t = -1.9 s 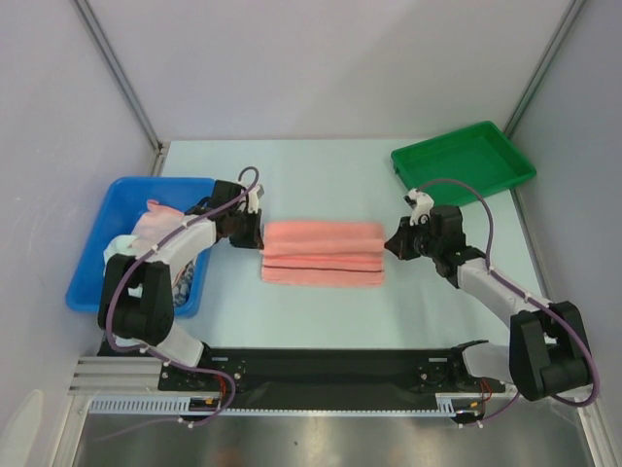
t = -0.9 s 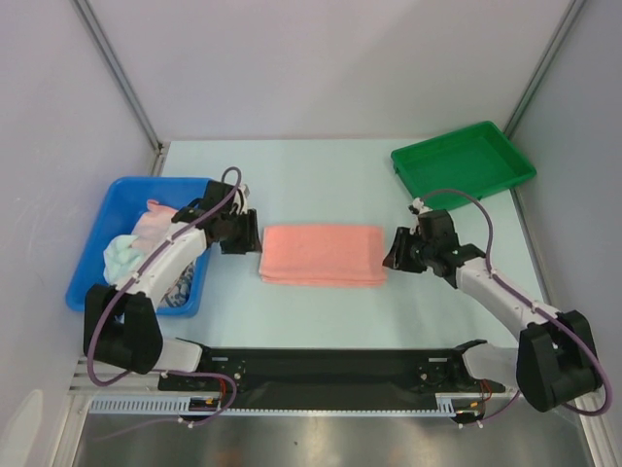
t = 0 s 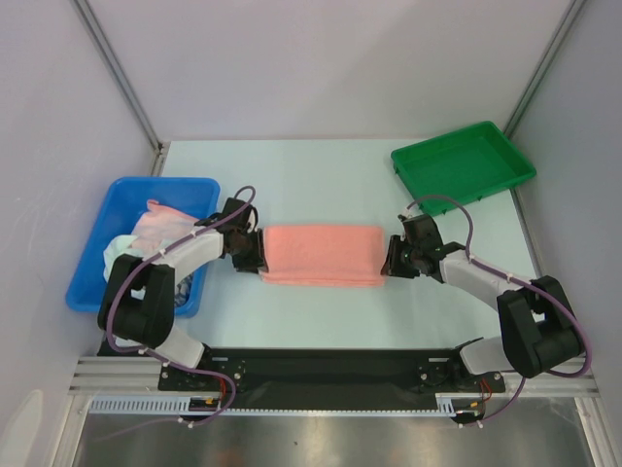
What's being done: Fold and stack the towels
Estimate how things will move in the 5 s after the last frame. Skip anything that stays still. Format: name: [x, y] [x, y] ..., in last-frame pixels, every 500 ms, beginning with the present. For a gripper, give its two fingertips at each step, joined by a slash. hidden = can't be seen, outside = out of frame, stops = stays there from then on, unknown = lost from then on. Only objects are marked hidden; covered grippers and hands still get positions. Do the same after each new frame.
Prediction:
salmon pink towel: [323, 256] [323, 256] [323, 261] [323, 261] [323, 261] [323, 261] [326, 260] [351, 237] [390, 199] [421, 175] [442, 168]
robot's left gripper: [259, 271]/[267, 269] [261, 266]/[261, 266] [259, 279]/[259, 279] [256, 248]/[269, 245] [261, 261]/[274, 259] [260, 262]/[274, 259] [260, 263]/[273, 260] [240, 229]/[266, 223] [236, 237]/[264, 234] [243, 234]/[270, 232] [251, 232]/[278, 230]
robot's right gripper: [382, 272]/[388, 273] [385, 270]/[385, 270] [386, 287]/[386, 287] [380, 263]/[388, 264] [377, 257]/[390, 258] [368, 261]/[384, 261] [374, 265]/[374, 265] [390, 214]/[390, 214] [429, 169]/[429, 169] [473, 145]/[473, 145] [483, 147]/[483, 147]

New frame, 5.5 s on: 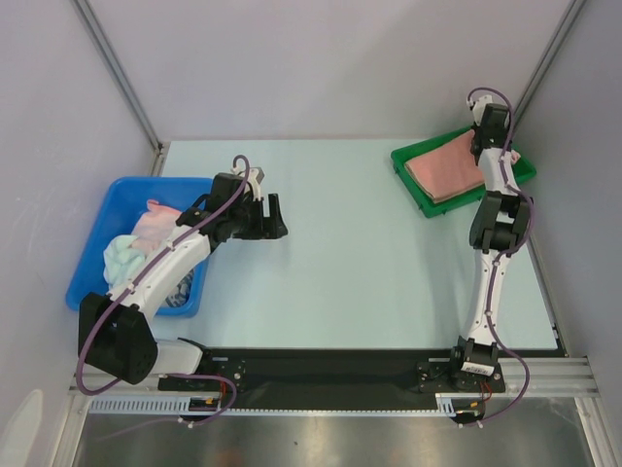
pale mint towel: [138, 267] [138, 267] [138, 267] [138, 267] [138, 268] [161, 207] [260, 207] [335, 243] stops
robot's left gripper: [260, 232]/[286, 231] [252, 211]/[280, 210] [187, 202]/[220, 192] [158, 247]/[177, 235] [163, 260]/[167, 257] [144, 211]/[144, 211] [301, 126]/[301, 126] [313, 263]/[314, 263] [319, 266]/[319, 266] [318, 267]/[318, 267] [295, 251]/[312, 251]
robot's right gripper: [497, 142]/[503, 140] [454, 130]/[485, 124] [435, 137]/[439, 137] [350, 179]/[355, 179] [345, 198]/[349, 197] [343, 201]/[348, 201] [346, 185]/[358, 183] [347, 239]/[367, 235] [333, 268]/[342, 257] [333, 267]/[338, 256] [342, 250]/[342, 250]

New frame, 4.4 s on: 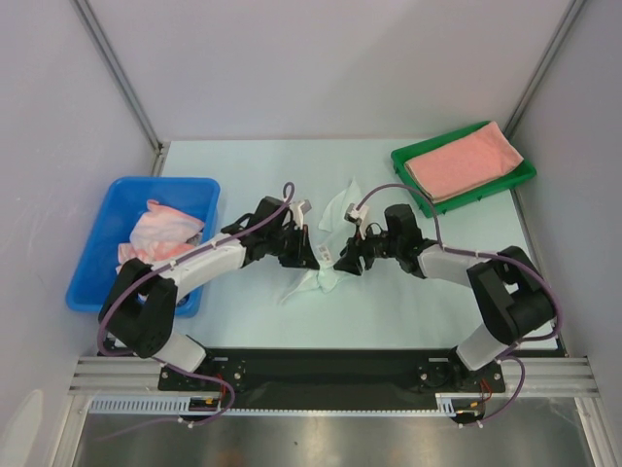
pale mint towel: [335, 244] [335, 244] [334, 244] [336, 244] [343, 246] [351, 248] [358, 250] [315, 247] [327, 217] [325, 241] [324, 245]
robot's left gripper: [318, 267]/[318, 267] [301, 254]/[317, 254] [279, 255]/[297, 260] [279, 264]/[291, 270] [281, 259]/[281, 259] [279, 138]/[279, 138] [298, 184]/[298, 184] [287, 159]/[287, 159] [292, 148]/[292, 148] [286, 193]/[286, 193] [286, 231]/[286, 231]
robot's right gripper: [334, 266]/[339, 255] [341, 254]/[341, 254] [344, 244]/[344, 244] [345, 244]/[345, 244] [348, 238]/[348, 238] [381, 144]/[381, 144] [412, 197]/[412, 197] [384, 161]/[384, 161] [368, 148]/[368, 148] [361, 197]/[361, 197] [362, 240]/[362, 240]

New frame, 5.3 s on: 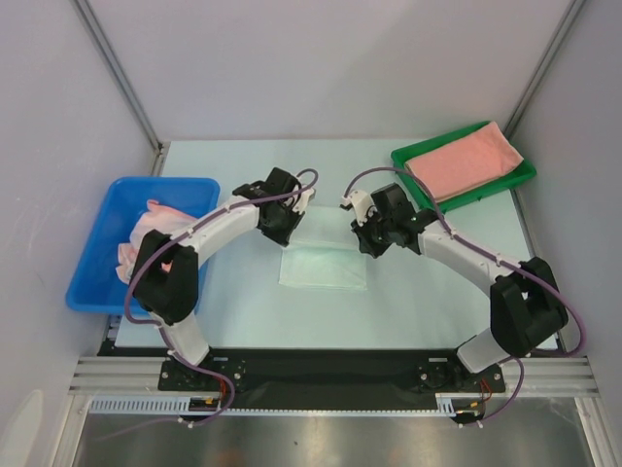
robot's left gripper: [285, 244]/[285, 244] [284, 254]/[284, 254] [272, 262]/[282, 265] [274, 275]/[285, 276] [282, 279]/[284, 279] [280, 278]/[280, 278] [277, 279]/[277, 279] [272, 285]/[272, 285] [259, 279]/[275, 280] [285, 223]/[298, 222] [280, 226]/[293, 224]
robot's right gripper: [362, 249]/[362, 249] [363, 262]/[363, 262] [365, 286]/[372, 282] [366, 272]/[373, 271] [365, 281]/[370, 281] [366, 281]/[366, 281] [360, 278]/[360, 278] [358, 290]/[358, 290] [364, 276]/[368, 277] [351, 228]/[354, 228] [357, 224]/[361, 224]

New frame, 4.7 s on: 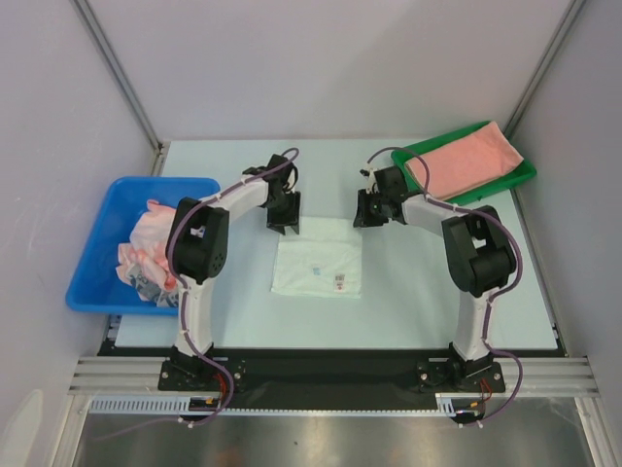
robot's left gripper: [284, 232]/[297, 232] [279, 222]/[293, 221] [280, 205]/[294, 208] [282, 211]/[289, 214] [285, 212]/[285, 212] [281, 200]/[281, 200] [287, 216]/[287, 216] [286, 215]/[289, 215] [284, 201]/[289, 203] [284, 207]/[289, 209] [286, 210]/[289, 211]

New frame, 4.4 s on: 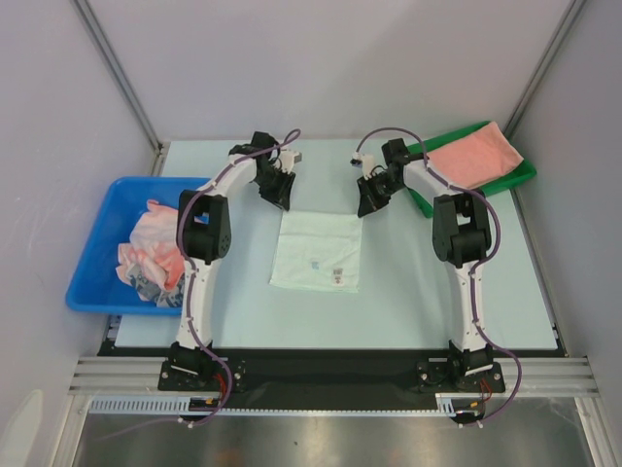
pale mint towel: [317, 252] [317, 252] [317, 252] [317, 252] [317, 252] [317, 252] [317, 252] [317, 253] [317, 256] [315, 265] [315, 270]
robot's left gripper: [283, 207]/[289, 209] [285, 209]/[289, 211] [282, 204]/[289, 207] [283, 209]/[290, 211] [281, 212]/[289, 214] [284, 212]/[289, 213] [290, 213]/[290, 213] [288, 213]/[288, 213] [281, 216]/[281, 216] [274, 246]/[274, 246] [271, 269]/[272, 269]
robot's right gripper: [360, 215]/[360, 215] [361, 217]/[361, 217] [361, 218]/[361, 218] [361, 218]/[361, 218] [361, 219]/[361, 219] [361, 219]/[361, 219] [360, 218]/[360, 218] [363, 217]/[363, 217] [361, 231]/[361, 231] [356, 255]/[356, 255] [357, 278]/[357, 278]

